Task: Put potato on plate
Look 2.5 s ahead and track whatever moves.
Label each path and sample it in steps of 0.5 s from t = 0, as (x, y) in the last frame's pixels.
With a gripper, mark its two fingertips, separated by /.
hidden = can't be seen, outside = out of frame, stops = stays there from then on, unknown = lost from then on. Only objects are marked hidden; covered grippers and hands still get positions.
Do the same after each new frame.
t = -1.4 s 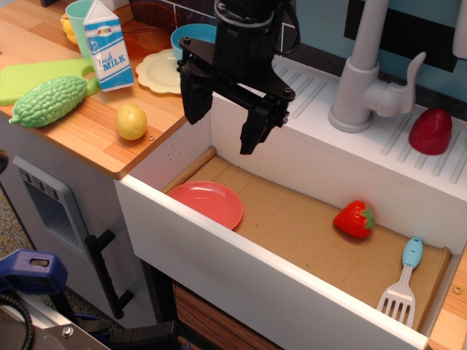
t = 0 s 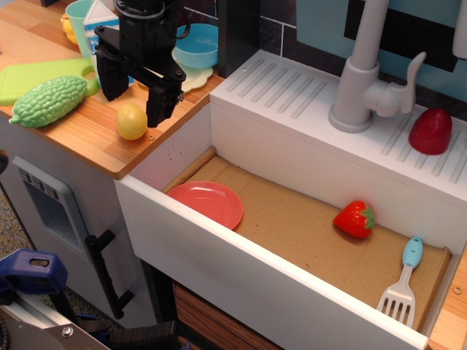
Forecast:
yellow potato: (131, 122) (131, 122) (130, 123) (132, 128) (204, 152) (201, 195)
black robot gripper: (111, 100)/(152, 127) (114, 108)/(150, 129) (117, 116)/(148, 132) (120, 126)/(149, 139) (189, 149)/(221, 163) (187, 192)/(217, 205)

